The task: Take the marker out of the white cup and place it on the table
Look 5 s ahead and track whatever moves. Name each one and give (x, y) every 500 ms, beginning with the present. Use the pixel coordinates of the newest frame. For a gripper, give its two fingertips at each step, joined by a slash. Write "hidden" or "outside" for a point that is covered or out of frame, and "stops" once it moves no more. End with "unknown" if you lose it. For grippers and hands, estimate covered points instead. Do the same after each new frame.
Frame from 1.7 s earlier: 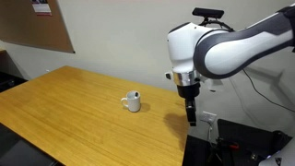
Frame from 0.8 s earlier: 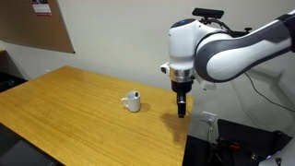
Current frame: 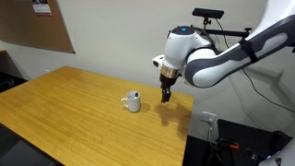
gripper: (162, 88)/(163, 101) (156, 80)/(159, 92) (150, 80)/(155, 91) (146, 82)/(151, 92) (144, 82)/(150, 92) (143, 83)/(149, 93) (140, 81)/(144, 91) (139, 82)/(142, 90) (137, 84)/(140, 91) (137, 87)/(141, 93) (136, 88)/(139, 94)

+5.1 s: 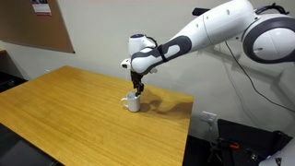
gripper: (135, 88)/(139, 94) (134, 90)/(137, 95) (133, 91)/(136, 96) (134, 92)/(137, 96) (135, 93)/(138, 97) (135, 93)/(138, 98) (135, 94)/(138, 98) (135, 94)/(138, 97) (136, 95)/(137, 96) (135, 94)/(136, 95) (134, 92)/(135, 94)

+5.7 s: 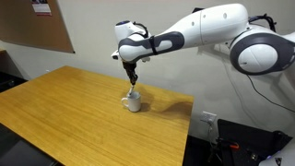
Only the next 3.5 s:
white marker with black cap: (131, 90) (128, 86) (129, 90) (131, 102) (131, 113) (146, 124) stops
gripper: (132, 83)/(133, 84) (130, 78)/(131, 80) (132, 83)/(133, 85) (134, 94)/(135, 96) (134, 103)/(136, 105) (132, 103)/(140, 109) (133, 94)/(144, 104) (139, 87)/(148, 97)

